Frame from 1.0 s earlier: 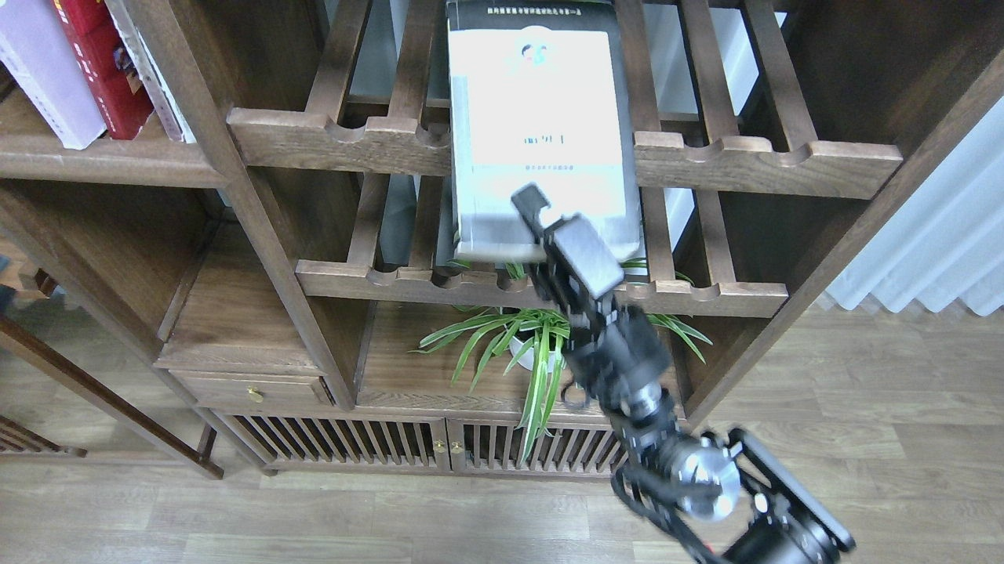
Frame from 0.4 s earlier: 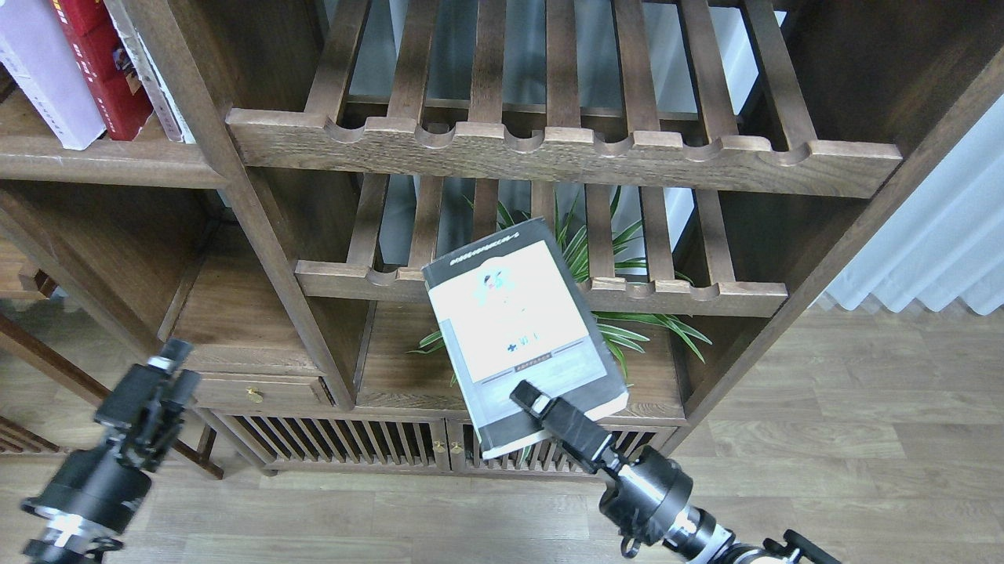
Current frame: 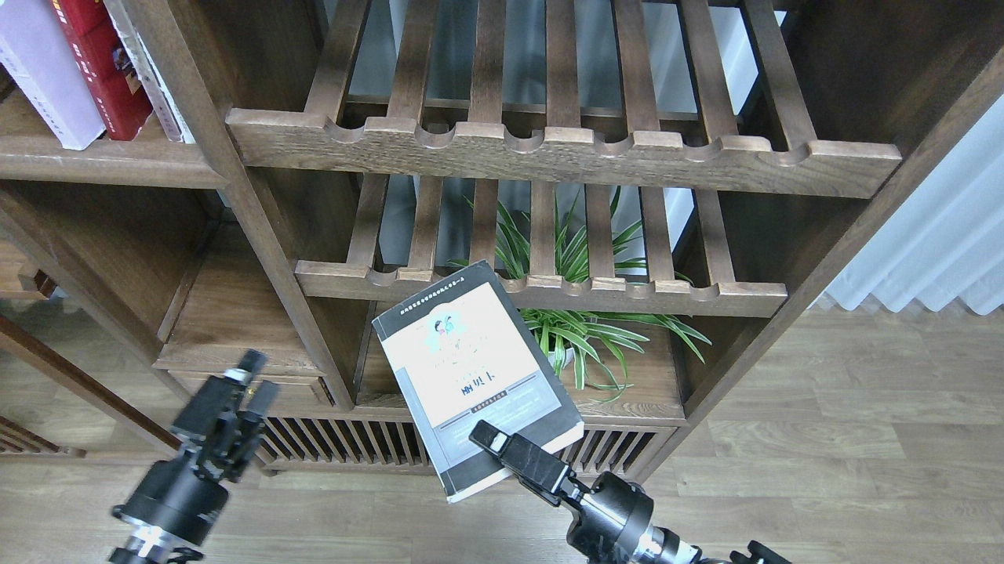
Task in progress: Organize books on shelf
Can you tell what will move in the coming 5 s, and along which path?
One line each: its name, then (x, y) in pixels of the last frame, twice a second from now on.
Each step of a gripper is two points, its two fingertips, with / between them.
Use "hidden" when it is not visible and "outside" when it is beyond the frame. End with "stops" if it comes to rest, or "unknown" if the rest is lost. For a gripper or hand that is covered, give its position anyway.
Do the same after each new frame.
grey book with pale cover panel: (477, 381) (416, 427) (428, 439) (314, 389) (42, 216) (7, 213) hidden hidden hidden hidden (22, 66)
robot's left gripper: (285, 356)/(339, 383) (372, 387)/(414, 414) (411, 391)/(412, 391) (283, 337)/(284, 337) outside outside outside outside outside outside outside
robot's right gripper: (465, 429)/(464, 431) (411, 470)/(409, 473) (407, 495)/(404, 500) (451, 436)/(407, 515) (459, 445)/(417, 521) (461, 448)/(421, 523) (466, 443)/(424, 517) (480, 428)/(437, 499) (484, 429)/(440, 498) (478, 428)/(434, 498) (483, 410)/(435, 475)

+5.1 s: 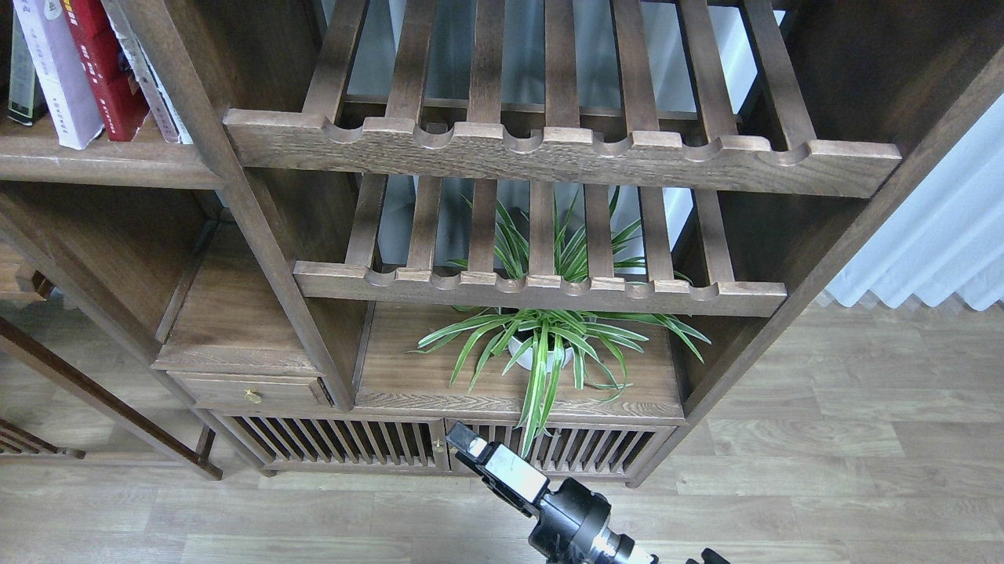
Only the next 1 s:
robot's left gripper: outside outside outside/(32, 183)
robot's right gripper: (482, 408)/(434, 473) (491, 387)/(441, 449) (491, 384)/(441, 445)

